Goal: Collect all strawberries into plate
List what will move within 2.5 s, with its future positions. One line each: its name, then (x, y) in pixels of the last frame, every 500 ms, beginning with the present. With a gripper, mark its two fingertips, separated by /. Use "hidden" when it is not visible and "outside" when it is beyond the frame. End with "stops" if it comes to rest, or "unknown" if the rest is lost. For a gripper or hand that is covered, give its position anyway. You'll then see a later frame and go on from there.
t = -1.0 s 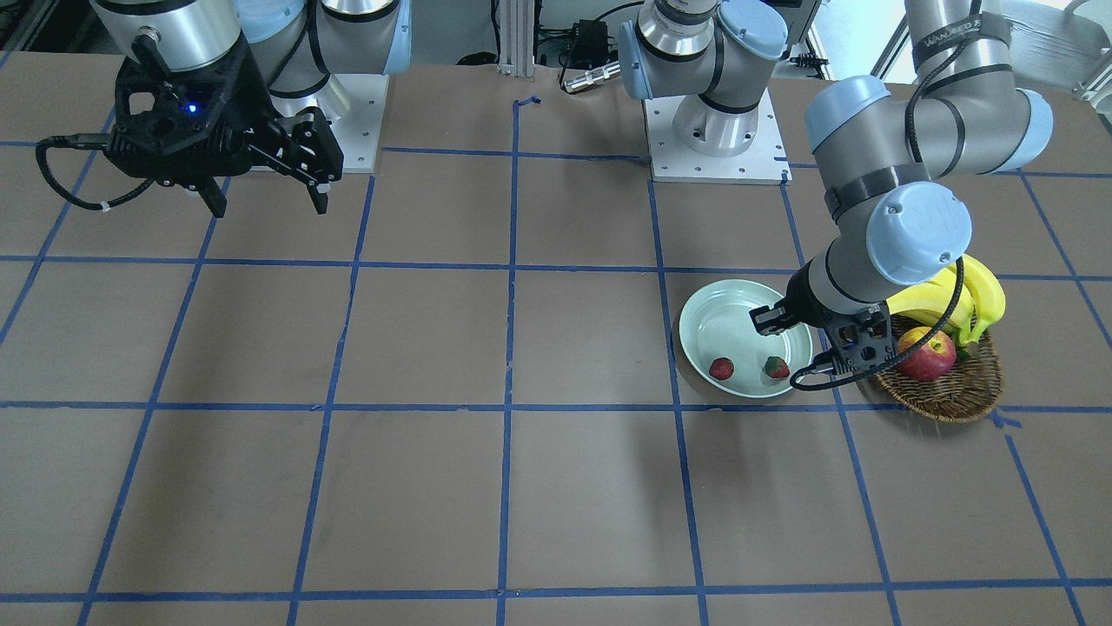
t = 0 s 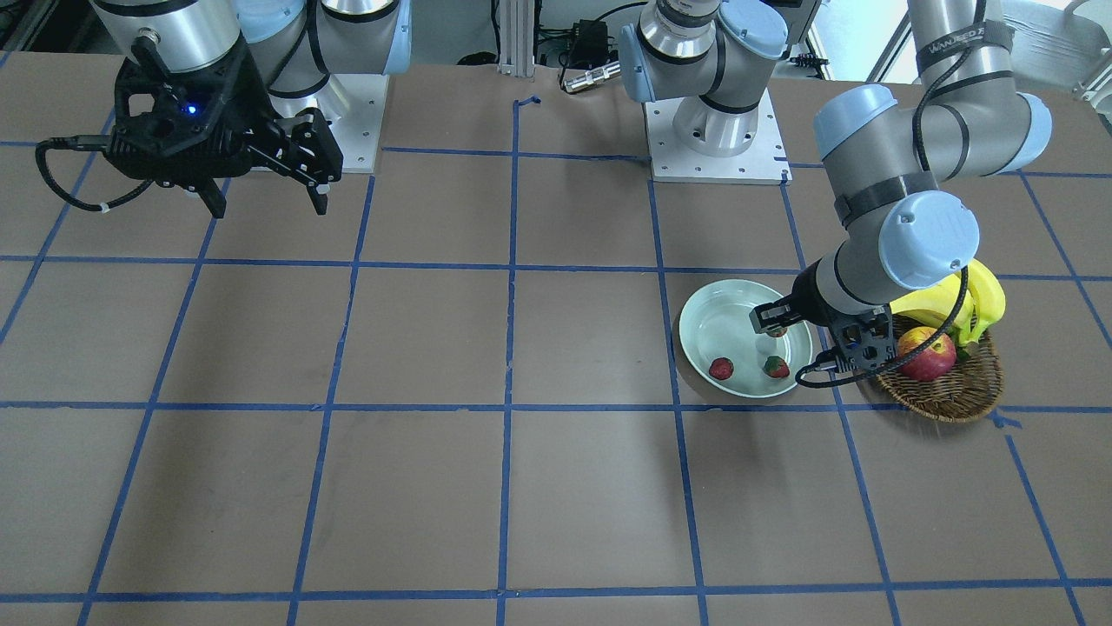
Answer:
robot's left gripper: (793, 316)/(761, 326) (827, 314)/(768, 332) (855, 298)/(790, 315) (869, 262)/(795, 274) (854, 237)/(775, 243) (840, 227)/(762, 231)

